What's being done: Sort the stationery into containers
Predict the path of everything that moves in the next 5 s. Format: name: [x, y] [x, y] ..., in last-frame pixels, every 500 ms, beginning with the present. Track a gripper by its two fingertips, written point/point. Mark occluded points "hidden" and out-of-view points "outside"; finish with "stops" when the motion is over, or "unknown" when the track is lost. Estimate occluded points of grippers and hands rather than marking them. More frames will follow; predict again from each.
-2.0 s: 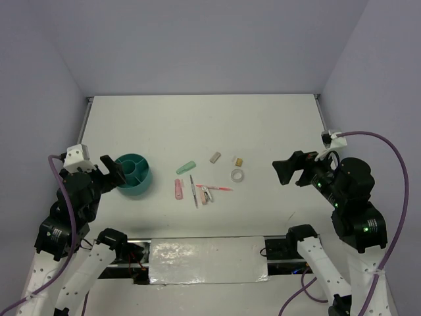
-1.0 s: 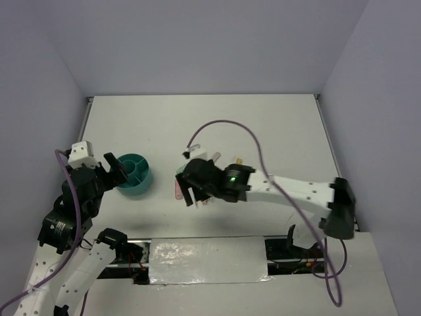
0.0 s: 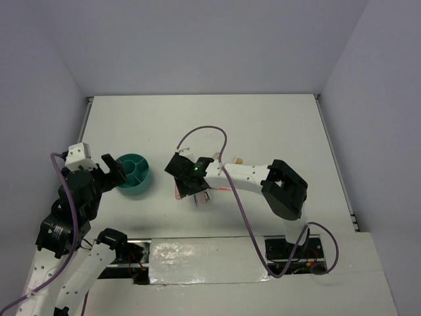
blue-grey pen: [193, 191] [193, 191] [194, 191] [196, 185] [213, 165] [249, 177] [249, 180] [248, 182] stops
robot's left gripper: [96, 171]/[121, 163] [96, 171]/[121, 164] [96, 171]/[121, 164] [97, 171]/[122, 164] [139, 168]/[162, 163] [186, 184]/[206, 184] [183, 178]/[200, 176] [182, 179]/[194, 176] [181, 179]/[190, 177] [178, 182]/[188, 180] [181, 181]/[186, 180]
robot's right gripper: [185, 193]/[197, 188] [189, 197]/[199, 193] [193, 195]/[197, 194] [195, 192]/[195, 192] [226, 168]/[226, 168] [254, 183]/[254, 183] [251, 187]/[251, 187] stops

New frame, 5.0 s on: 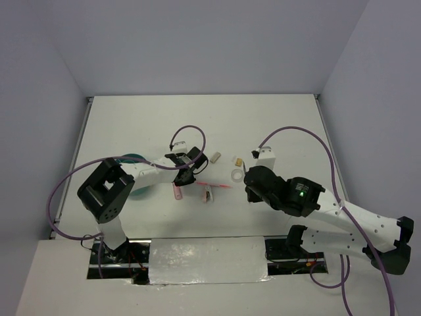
blue-grey pen: [246, 183] [238, 186] [218, 195] [209, 193] [203, 191] [201, 187] [201, 185] [202, 183] [204, 181] [202, 174] [201, 173]
clear cap of blue pen: hidden hidden [196, 163] [195, 158] [194, 156] [195, 156] [196, 158] [198, 159] [198, 158] [197, 152] [197, 150]
robot's left gripper: [181, 181]/[186, 180] [184, 183]/[184, 183] [195, 159]/[195, 159] [195, 156]/[195, 156] [194, 155]/[194, 155] [195, 155]/[195, 155] [195, 157]/[195, 157] [197, 159]/[197, 159] [197, 159]/[201, 161] [201, 163]/[206, 167] [206, 168]/[207, 169]
robot's right gripper: [248, 188]/[248, 188] [241, 192]/[241, 192] [219, 201]/[219, 201] [204, 204]/[204, 204] [203, 195]/[203, 195] [202, 192]/[202, 192] [202, 192]/[202, 192] [203, 187]/[203, 187] [204, 184]/[204, 184] [203, 178]/[203, 178] [201, 179]/[202, 178]

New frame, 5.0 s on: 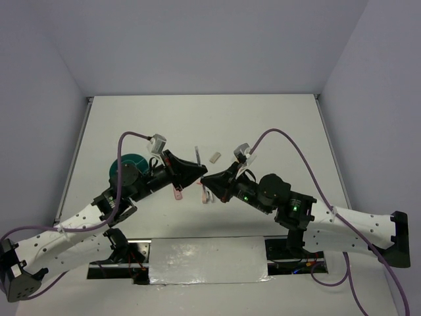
blue-grey pen: [201, 173] [203, 175] [203, 176] [203, 176] [201, 177] [202, 176] [201, 171] [201, 169] [197, 166] [198, 165] [193, 167]
clear cap of blue pen: [197, 150] [199, 153] [200, 153] [199, 154] [196, 155] hidden hidden hidden [190, 146] [192, 144] [187, 147]
robot's left gripper: [205, 167]/[207, 168] [208, 171]/[209, 172] [207, 169]/[209, 174] [198, 148]/[207, 164] [202, 150]/[208, 158] [206, 157]/[207, 157] [205, 152]/[205, 152] [204, 150]/[204, 150] [200, 157]/[204, 162] [199, 161]/[204, 166] [196, 160]/[201, 165]
robot's right gripper: [202, 179]/[202, 178] [196, 185]/[200, 180] [197, 181]/[198, 180] [197, 182]/[198, 181] [195, 186]/[196, 184] [196, 185]/[196, 184] [199, 177]/[200, 175] [198, 176]/[198, 174] [193, 172]/[194, 170] [194, 173]/[195, 171] [188, 175]/[189, 174]

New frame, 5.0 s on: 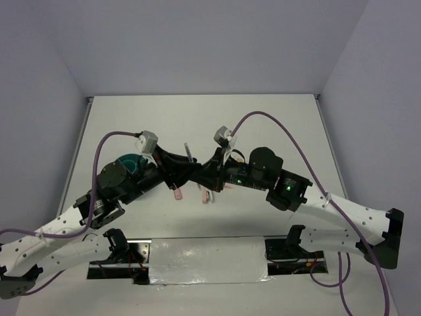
blue-grey pen: [193, 167] [191, 167] hidden hidden hidden hidden [124, 167] [124, 167] [124, 167] hidden hidden
clear cap of blue pen: [187, 147] [185, 146] hidden hidden hidden hidden hidden [115, 158] hidden hidden hidden
robot's left gripper: [197, 160]/[201, 165] [195, 161]/[195, 161] [135, 142]/[135, 142] [108, 149]/[108, 149] [114, 157]/[115, 156] [107, 164]/[124, 152] [114, 140]/[136, 129] [116, 169]/[139, 166] [120, 168]/[143, 167] [123, 168]/[146, 168] [125, 169]/[148, 169]
robot's right gripper: [188, 175]/[189, 174] [184, 180]/[189, 171] [204, 197]/[215, 178] [212, 199]/[223, 180] [212, 200]/[223, 180] [211, 199]/[222, 181] [212, 190]/[228, 175] [217, 180]/[233, 166] [220, 164]/[238, 160] [216, 163]/[229, 162] [216, 180]/[222, 172]

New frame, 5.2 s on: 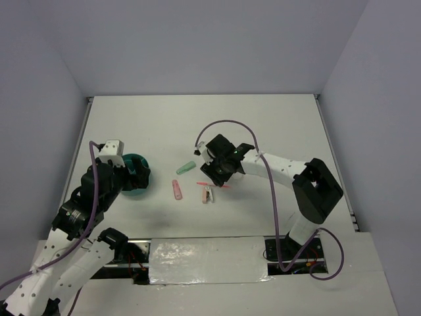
pink pen: [214, 185] [214, 185] [219, 175] [230, 159] [259, 154] [285, 160] [283, 163] [282, 165] [282, 165] stops
robot's left gripper: [126, 169]/[149, 169] [127, 169]/[150, 170] [127, 169]/[150, 170] [125, 169]/[148, 169] [185, 150]/[205, 154] [220, 143]/[232, 149] [226, 150]/[236, 155] [225, 154]/[234, 160] [227, 153]/[235, 158] [226, 152]/[234, 158] [231, 153]/[231, 153]
robot's right gripper: [216, 184]/[221, 177] [214, 189]/[218, 183] [215, 185]/[216, 184] [215, 170]/[216, 169] [263, 154]/[265, 155] [284, 162]/[286, 163] [282, 165]/[284, 165] [281, 166]/[283, 166] [281, 166]/[282, 166] stops

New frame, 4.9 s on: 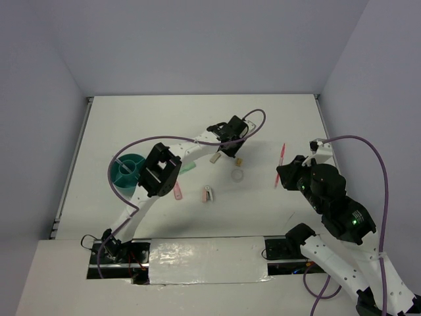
pink pen: [280, 166] [267, 169] [244, 175] [215, 181] [187, 188] [182, 188] [182, 185] stops
clear cap of pink pen: [234, 159] hidden hidden hidden [173, 153] stops
robot's left gripper: [231, 154]/[231, 154] [227, 153]/[227, 153] [196, 133]/[196, 133] [172, 155]/[172, 155] stops
robot's right gripper: [279, 167]/[280, 167] [268, 171]/[269, 171] [228, 192]/[229, 191] [194, 196]/[194, 195] [185, 190]/[186, 189] [182, 189]/[183, 188] [182, 187]/[183, 186] [182, 187]/[182, 186] [181, 188]/[182, 187] [181, 187]/[182, 186] [182, 184]/[183, 183]

